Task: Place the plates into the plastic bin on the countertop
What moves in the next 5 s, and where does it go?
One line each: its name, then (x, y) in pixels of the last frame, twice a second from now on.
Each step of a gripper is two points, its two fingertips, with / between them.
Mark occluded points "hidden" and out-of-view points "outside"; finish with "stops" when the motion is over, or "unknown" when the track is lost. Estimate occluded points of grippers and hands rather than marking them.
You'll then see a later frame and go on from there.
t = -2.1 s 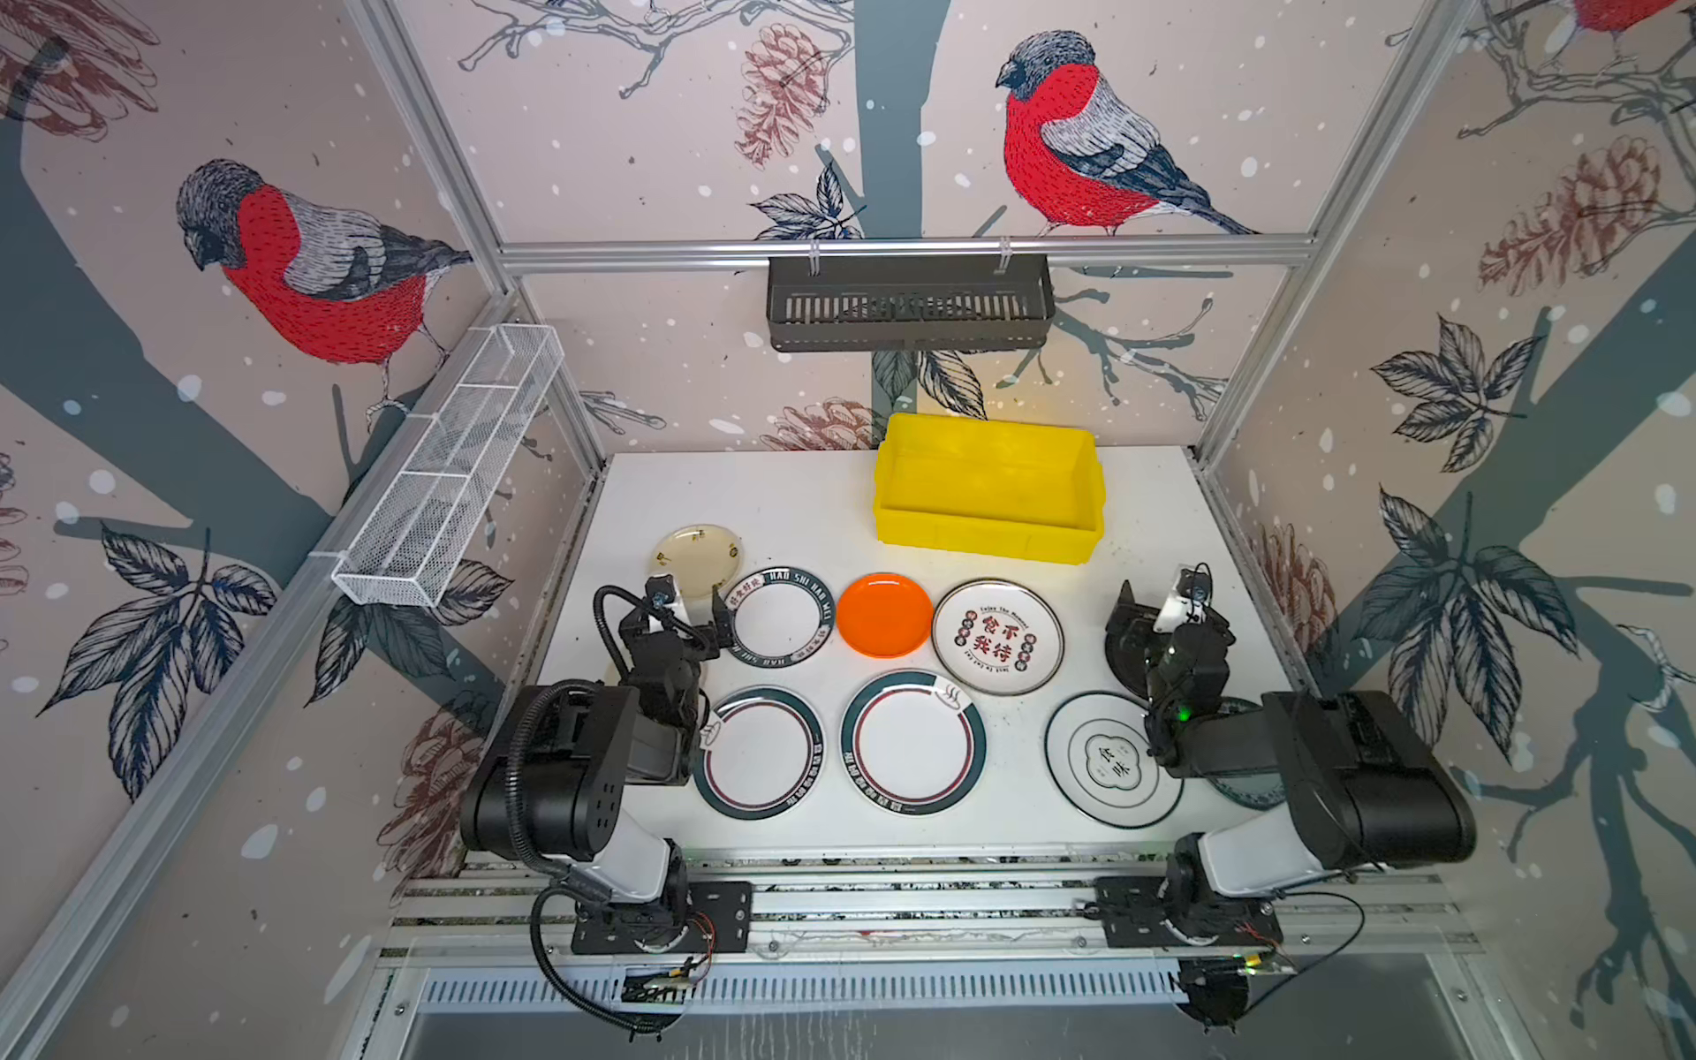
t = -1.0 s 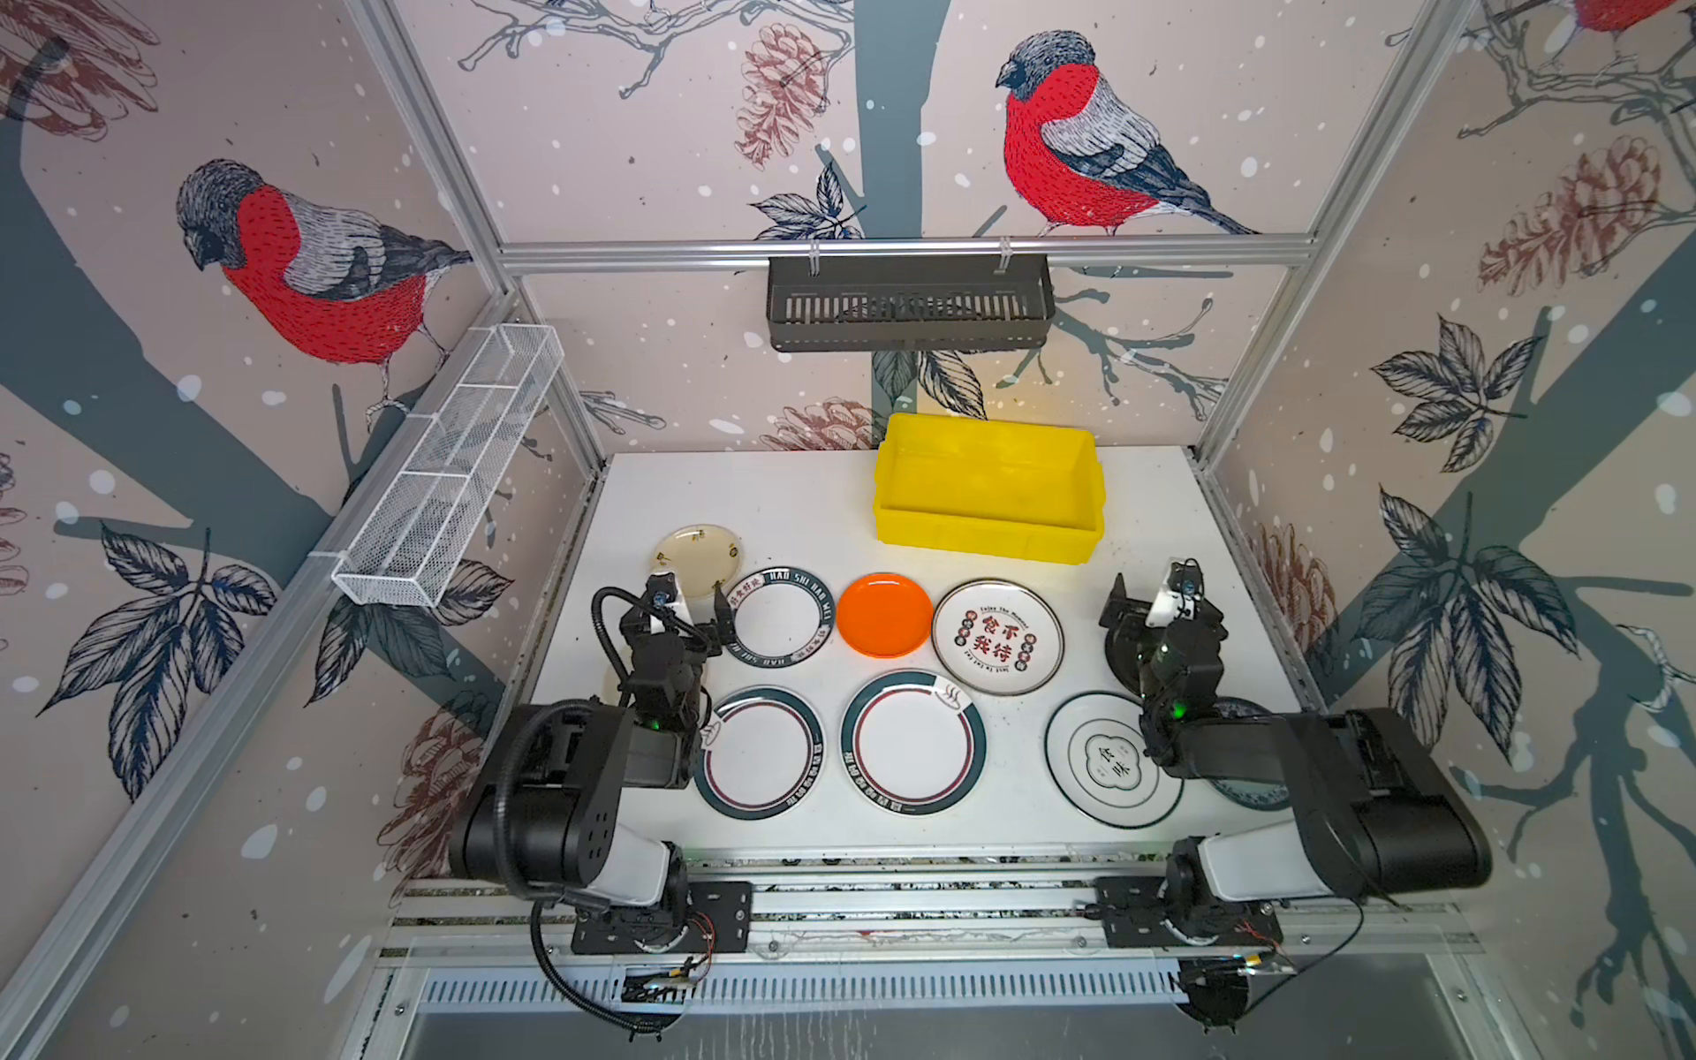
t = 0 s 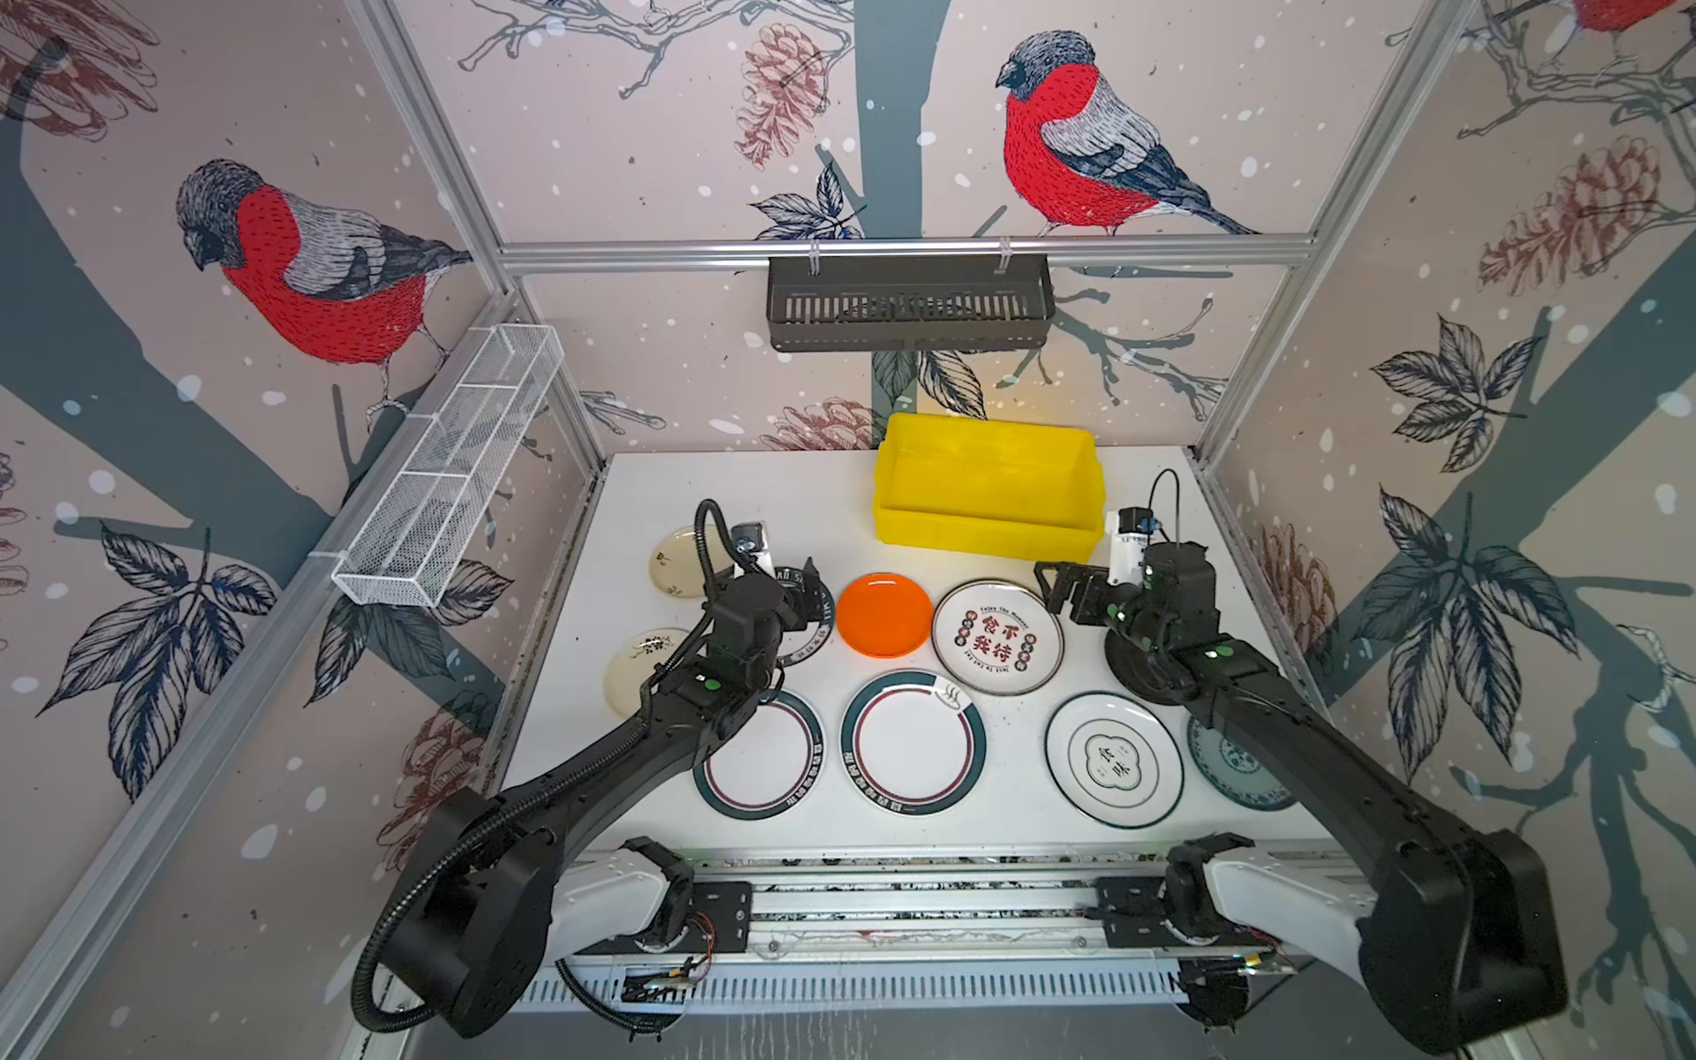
white plate with red lettering: (999, 636) (999, 636) (999, 636) (996, 635) (992, 634) (989, 633) (996, 630) (1014, 604) (1010, 534) (1001, 466) (969, 458)
robot's left gripper: (739, 565)/(806, 560) (835, 582)/(889, 600) (856, 583)/(909, 608) (861, 583)/(909, 605) (863, 592)/(913, 617) (856, 593)/(910, 625) (849, 590)/(905, 621) (832, 594)/(890, 621) (821, 590)/(881, 613) stops
robot's right gripper: (1039, 566)/(1094, 572) (1034, 626)/(1076, 646) (1038, 644)/(1069, 662) (1039, 654)/(1059, 667) (1042, 657)/(1053, 665) (1040, 648)/(1042, 650) (1052, 644)/(1054, 646) (1070, 617)/(1073, 618) (1075, 532)/(1078, 533) (1047, 469)/(1050, 470) (1009, 455)/(1012, 456)

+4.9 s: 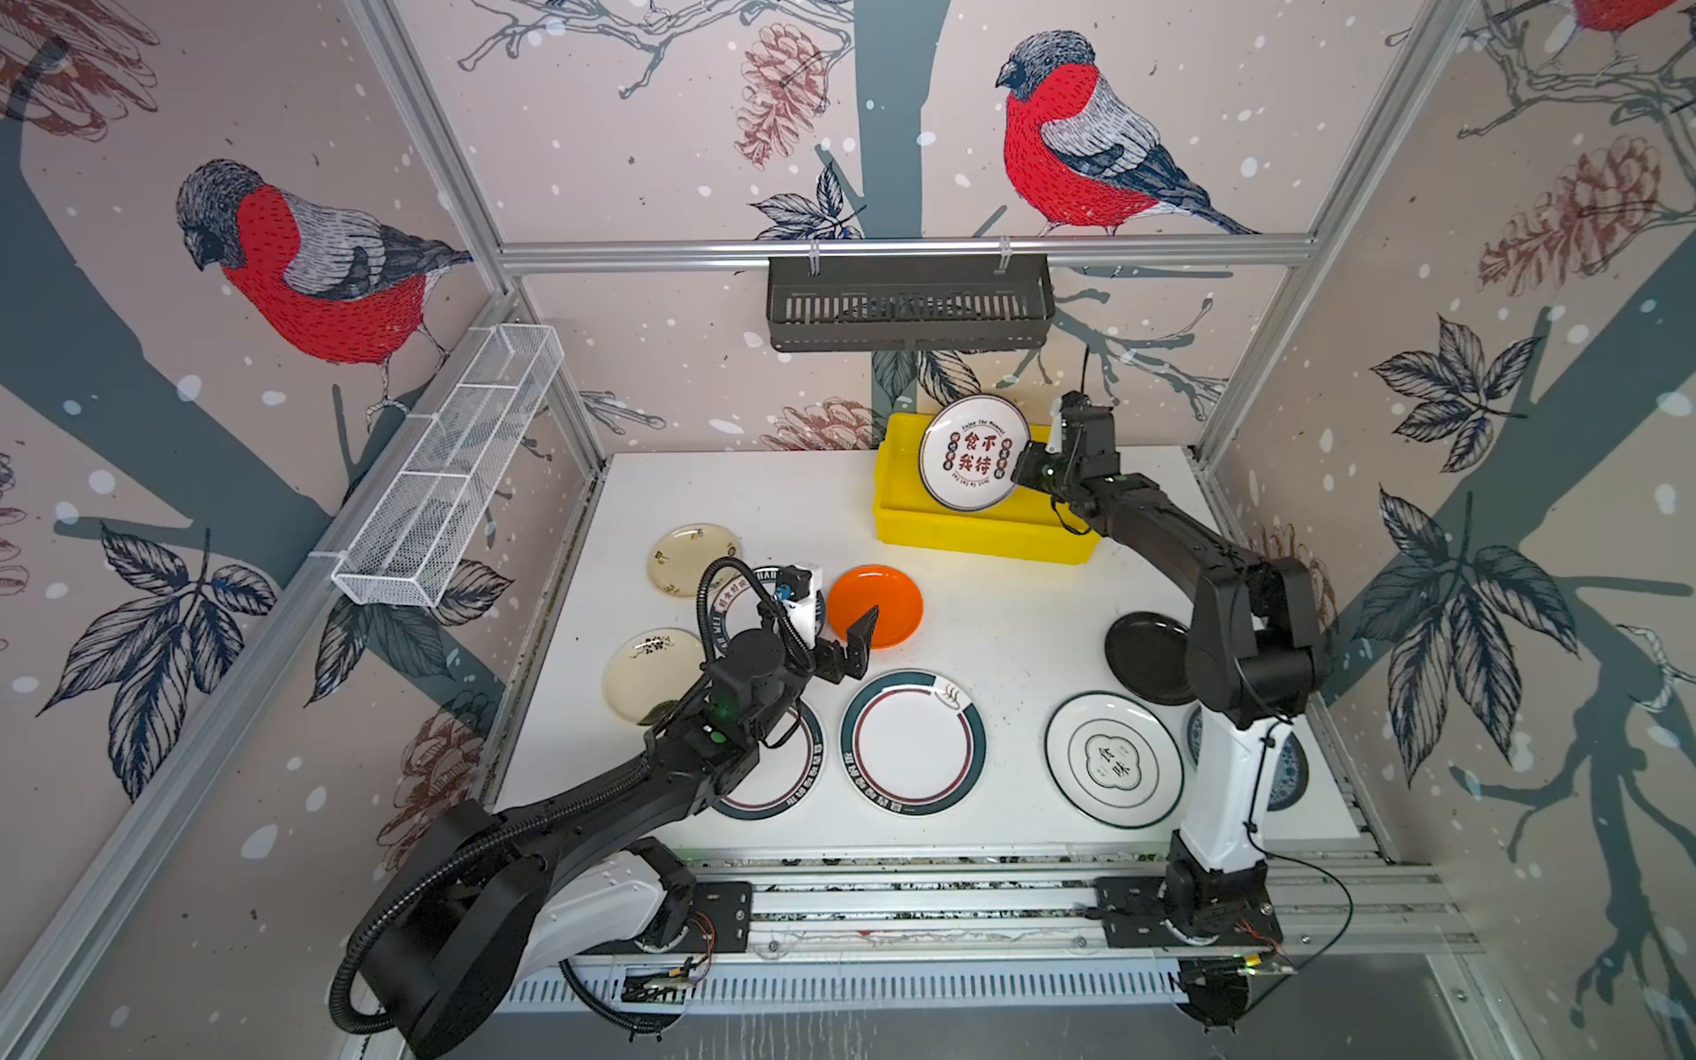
white plate with red lettering: (975, 453) (946, 477) (941, 493) stops
robot's left gripper: (814, 587)/(875, 608) (809, 589)/(872, 610) (810, 589)/(872, 610) (810, 589)/(872, 610) (809, 591)/(871, 610) (809, 620)/(869, 633) (798, 648)/(856, 659) (799, 660)/(857, 670) (812, 639)/(871, 652) stops
robot's right gripper: (1018, 457)/(1022, 458) (986, 471)/(989, 472) (976, 486)/(993, 490) (992, 458)/(1019, 464) (1012, 582)/(1040, 588) (984, 689)/(1007, 696) (971, 717)/(986, 721) (972, 725)/(985, 728) (970, 723)/(982, 726) (975, 729)/(982, 731) (994, 710)/(997, 711)

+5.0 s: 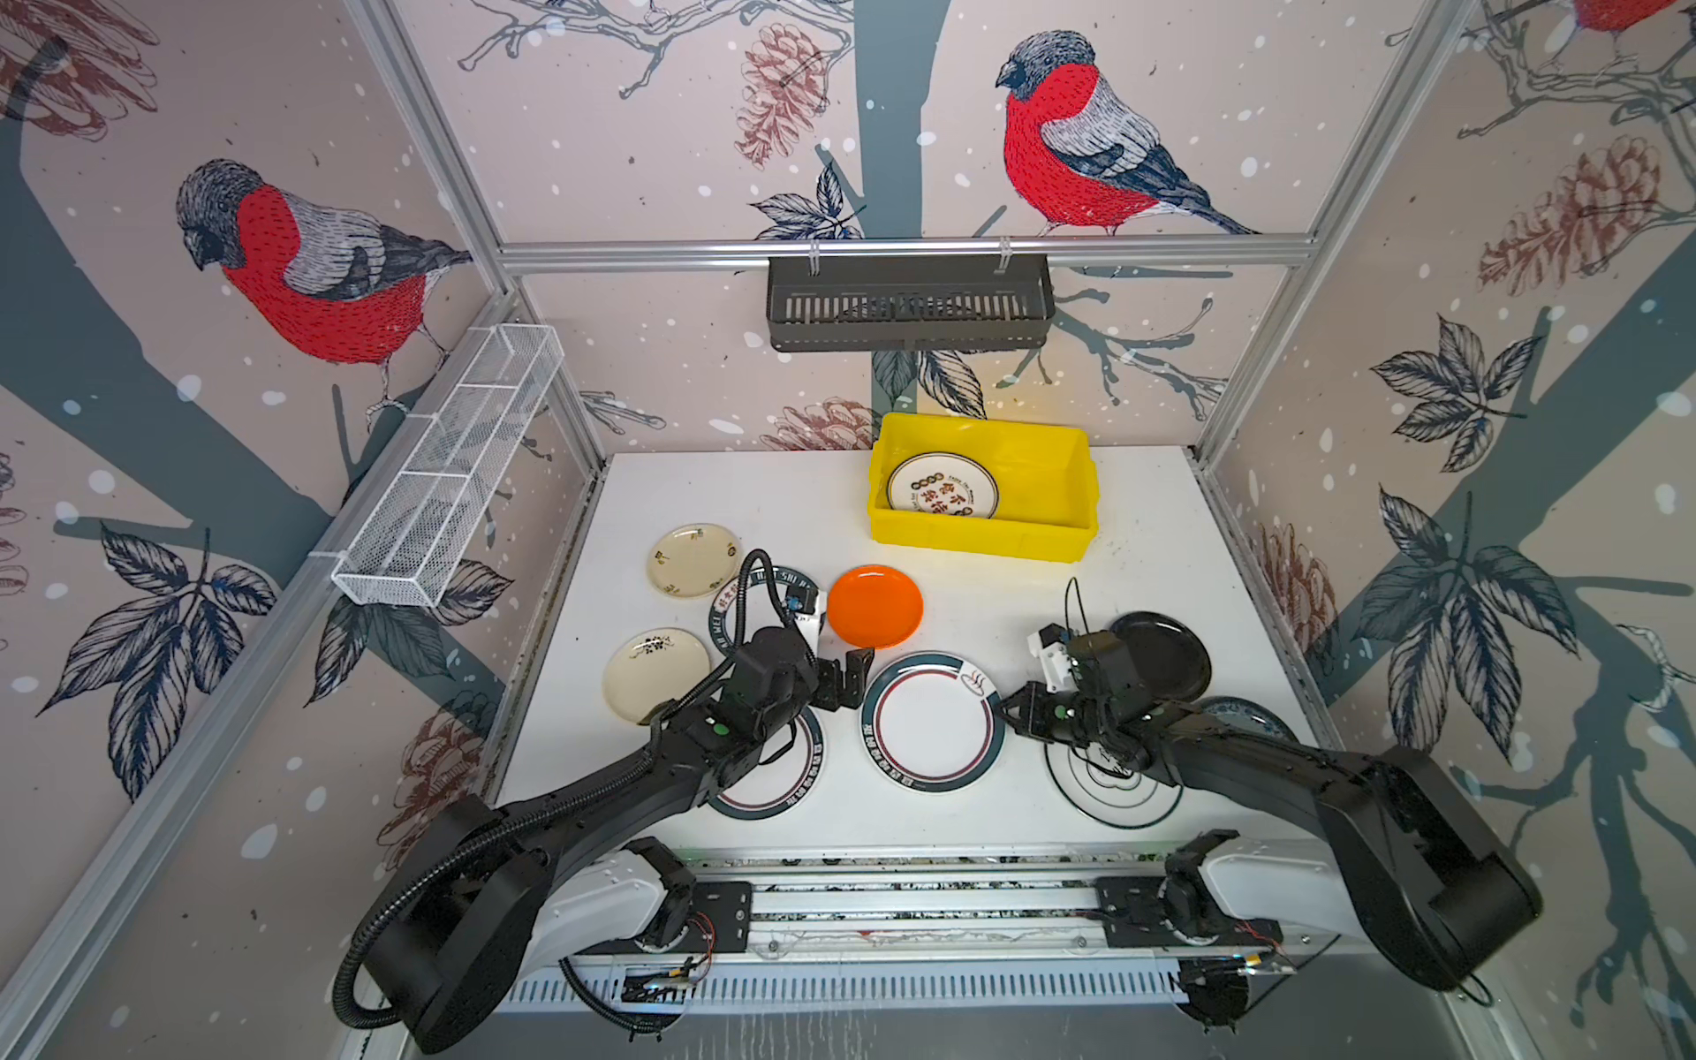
plate with green and red rim: (933, 721) (951, 697) (976, 623) (984, 514) (969, 454) (953, 471) (945, 482) stops
robot's left gripper: (812, 637)/(871, 651) (812, 637)/(871, 651) (815, 632)/(874, 646) (817, 616)/(876, 631) (802, 619)/(862, 633) (796, 617)/(858, 630) (801, 621)/(862, 635) (843, 630)/(897, 652) (904, 661)/(945, 675) (974, 678)/(1006, 691) (1024, 705)/(1048, 716)
robot's right gripper: (994, 710)/(997, 711) (1019, 691)/(1022, 692) (1045, 630)/(1047, 632) (1059, 502)/(1061, 504) (1029, 445)/(1031, 446) (1001, 463)/(1004, 464) (970, 476)/(1000, 485) (998, 461)/(1051, 471) (1041, 584)/(1096, 599) (1051, 671)/(1103, 700) (1059, 679)/(1105, 717)

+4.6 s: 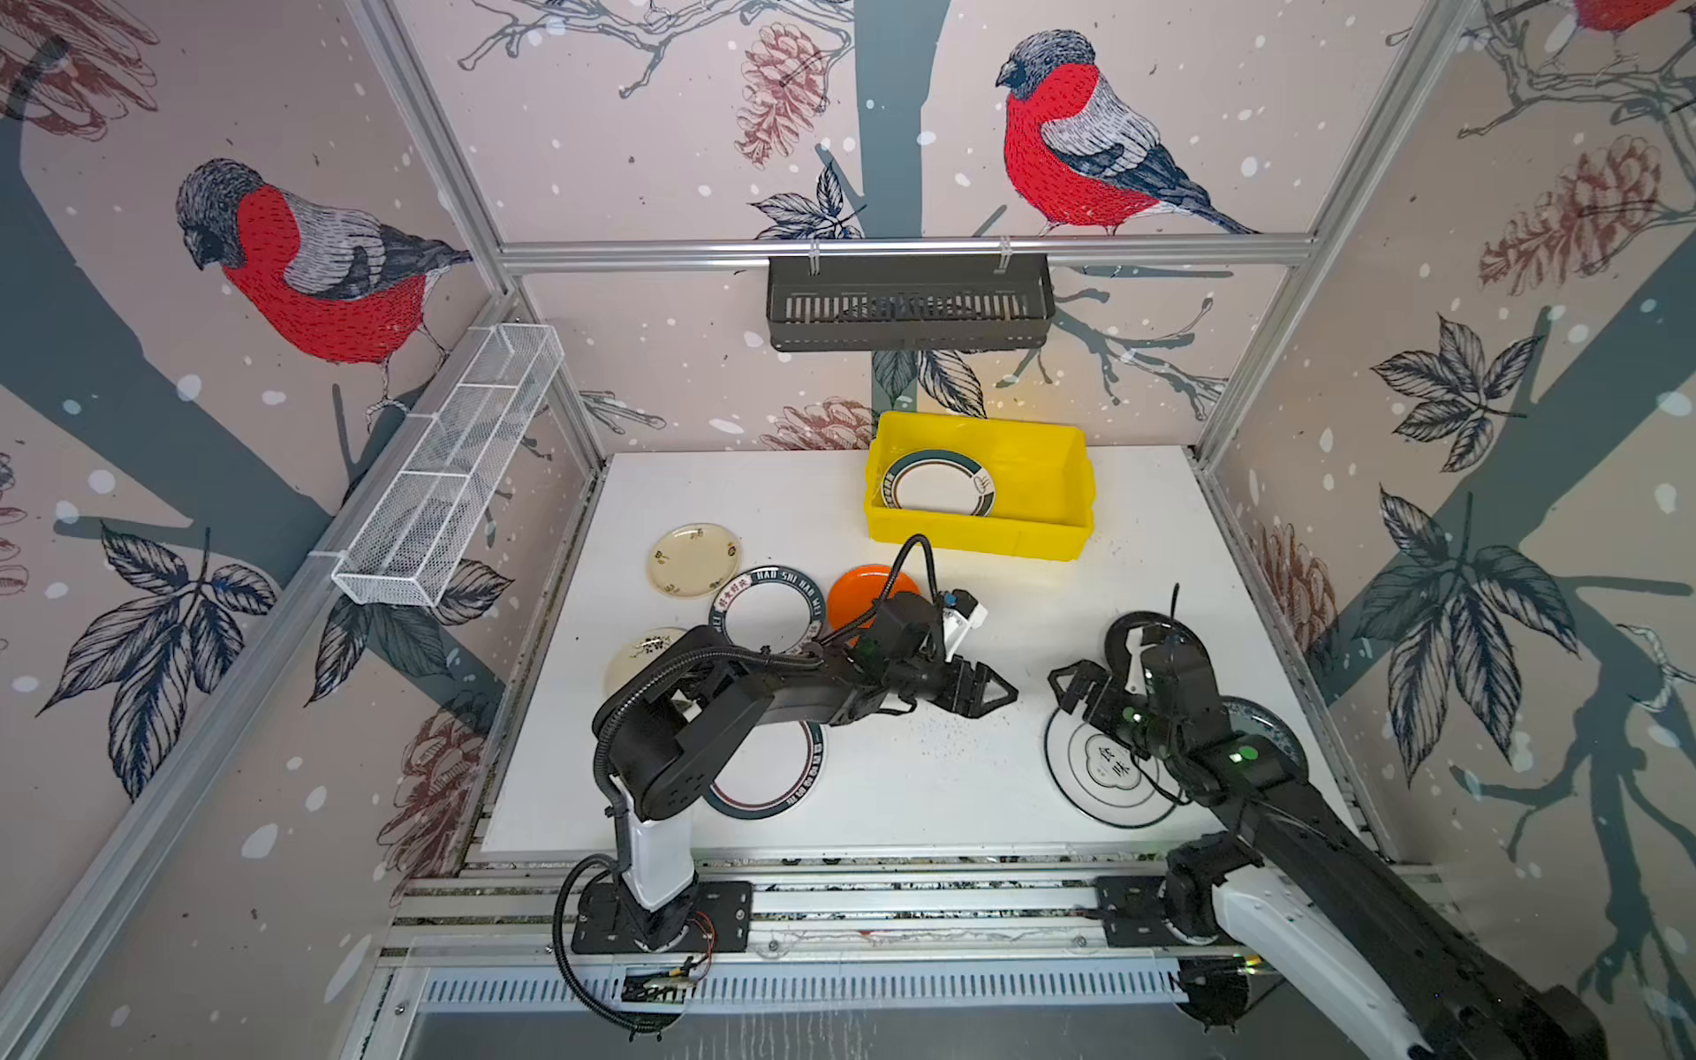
white plate with thin black rings: (1113, 758) (1113, 758) (1113, 758) (1113, 758) (1113, 758) (1113, 758) (1112, 763) (1101, 764) (1074, 729) (1026, 619) (968, 522)
robot's left gripper: (985, 683)/(1016, 695) (1029, 712)/(1052, 721) (1036, 726)/(1053, 730) (1044, 728)/(1057, 732) (1049, 726)/(1062, 730) (1053, 726)/(1063, 729) (1063, 730)/(1065, 730) (1058, 727)/(1059, 728) (1022, 692)/(1025, 692) (971, 586)/(973, 586) (916, 494)/(918, 493)
robot's right gripper: (1052, 676)/(1101, 708) (1061, 677)/(1106, 716) (1057, 694)/(1100, 735) (1051, 694)/(1091, 736) (1046, 690)/(1085, 731) (1046, 690)/(1084, 732) (1046, 690)/(1085, 733) (1044, 690)/(1083, 732) (1039, 674)/(1075, 712) (1032, 633)/(1066, 660) (1032, 622)/(1065, 643)

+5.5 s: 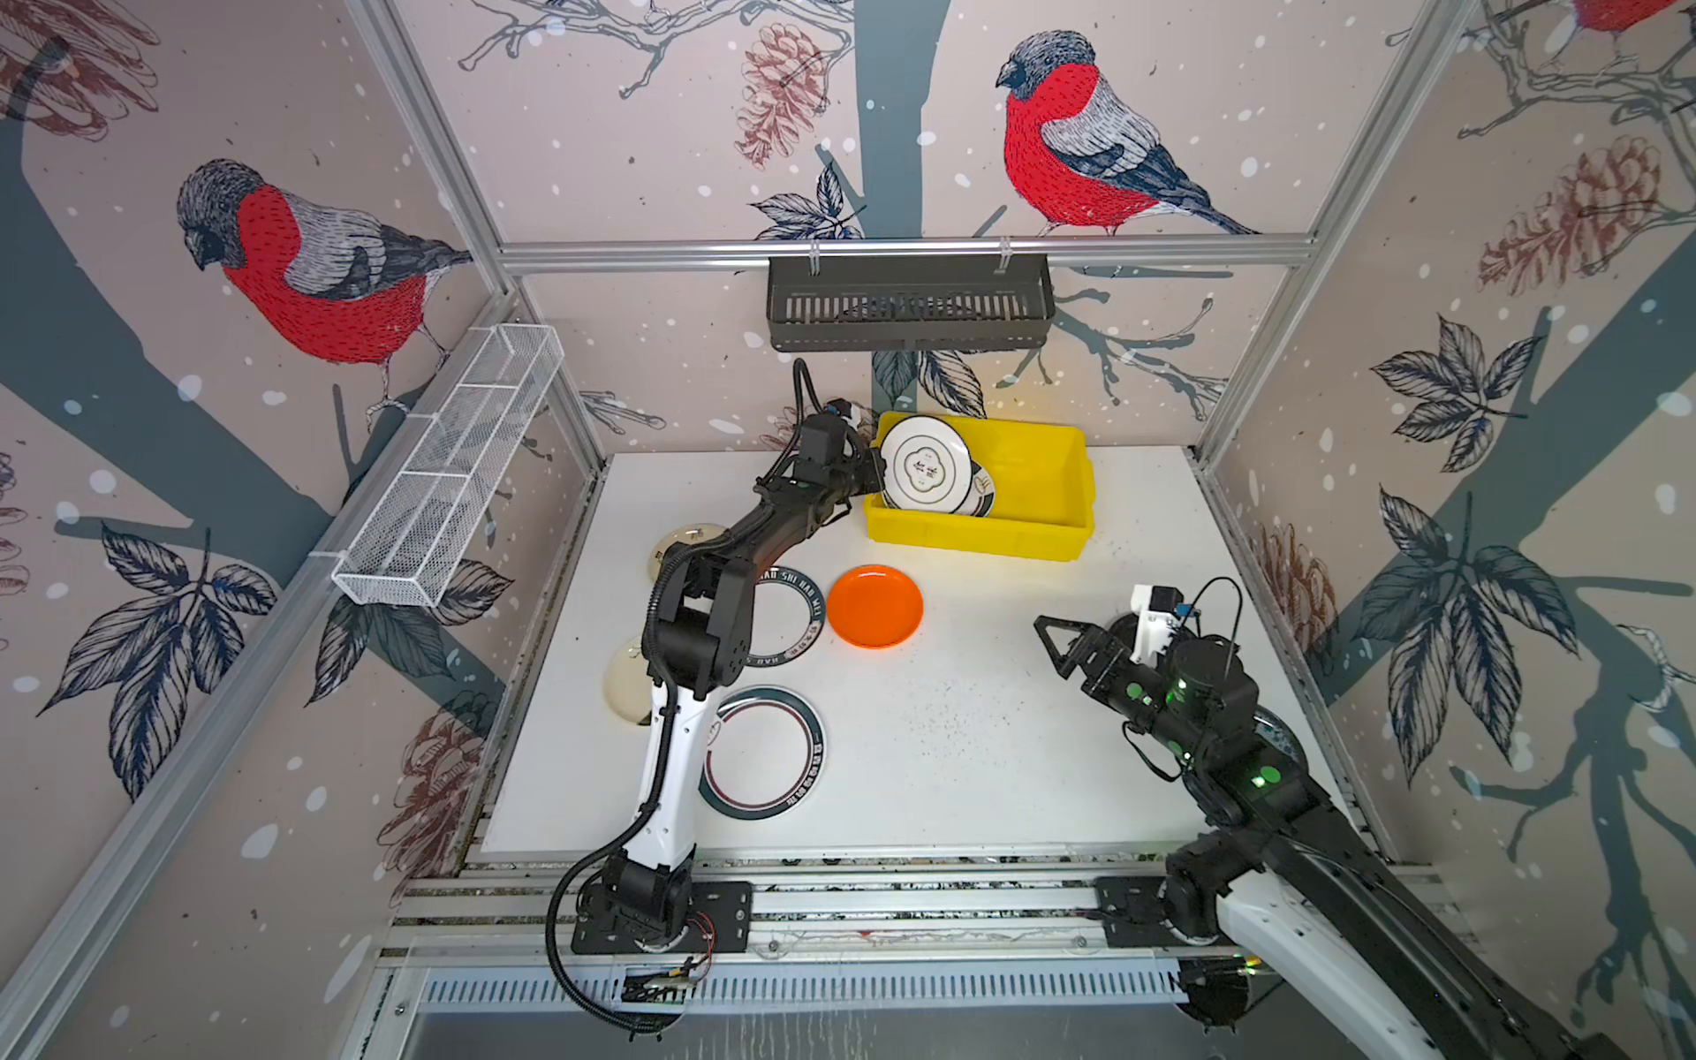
small black plate: (1158, 657) (1158, 657) (1158, 657) (1158, 657) (1158, 657) (1158, 657) (1157, 657) (1148, 652) (1112, 634) (1090, 621) (1078, 609)
teal patterned plate: (1246, 753) (1246, 753) (1246, 753) (1246, 753) (1246, 753) (1246, 753) (1246, 748) (1247, 716) (1217, 686) (1167, 696) (1129, 700)
robot's left gripper: (886, 461)/(888, 461) (870, 458)/(910, 453) (872, 481)/(922, 480) (871, 518)/(920, 527) (862, 536)/(911, 547) (862, 537)/(910, 548) (866, 542)/(913, 552) (862, 576)/(909, 584) (862, 577)/(909, 585) (866, 581)/(912, 589) (869, 602)/(915, 610)
robot's right gripper: (1039, 621)/(1072, 643) (1044, 618)/(1079, 644) (1143, 617)/(1201, 663) (1170, 609)/(1222, 657) (1217, 659)/(1281, 710) (1172, 671)/(1229, 720) (1165, 655)/(1220, 701) (1145, 646)/(1198, 684) (1117, 640)/(1165, 677) (1065, 645)/(1111, 677) (993, 619)/(1035, 646)

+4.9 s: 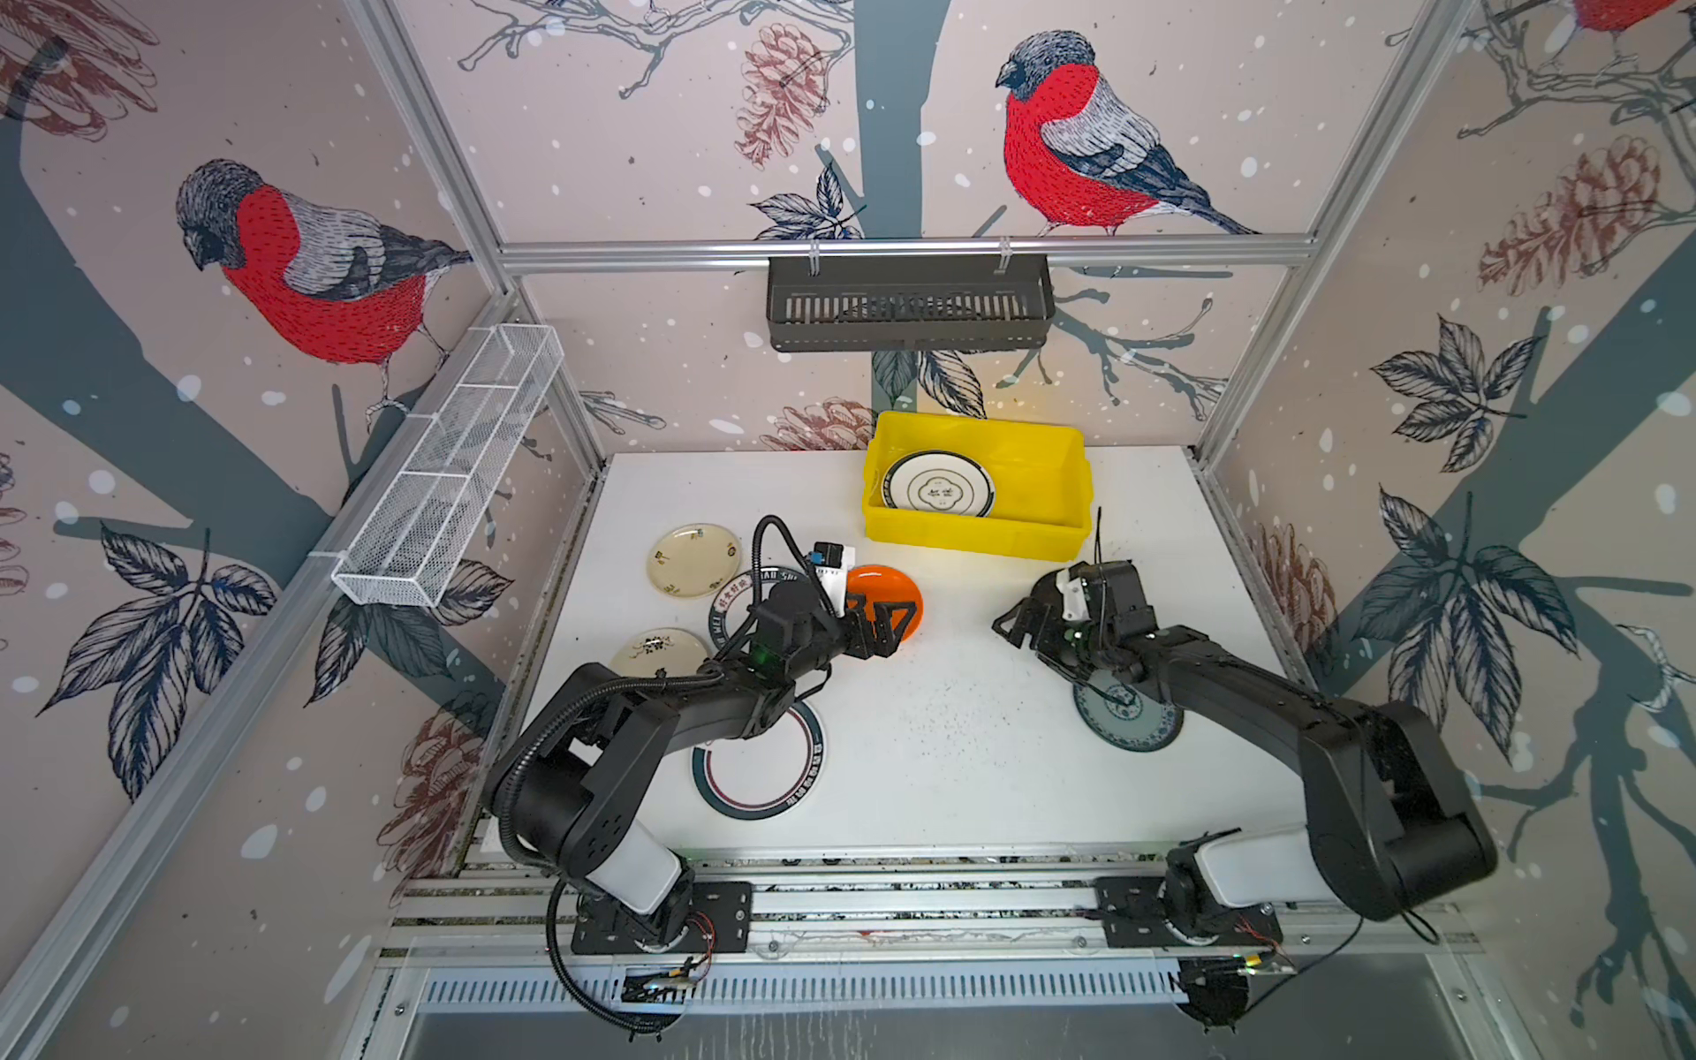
teal patterned plate: (1129, 700) (1129, 700) (1129, 700) (1113, 707) (1098, 714) (1094, 715) (1083, 710) (1032, 683) (1007, 668) stops
robot's left gripper: (868, 597)/(914, 606) (891, 620)/(933, 628) (902, 621)/(942, 630) (911, 625)/(952, 635) (917, 631)/(957, 640) (966, 650)/(1006, 661) (973, 655)/(1010, 665) (961, 653)/(995, 658) (956, 650)/(988, 650) stops
robot's right gripper: (996, 624)/(1038, 652) (1060, 634)/(1115, 667) (1050, 686)/(1103, 721) (1022, 672)/(1069, 702) (1013, 643)/(1053, 674) (1111, 660)/(1160, 709) (1091, 691)/(1139, 736) (1037, 663)/(1074, 703) (1022, 650)/(1056, 686) stops

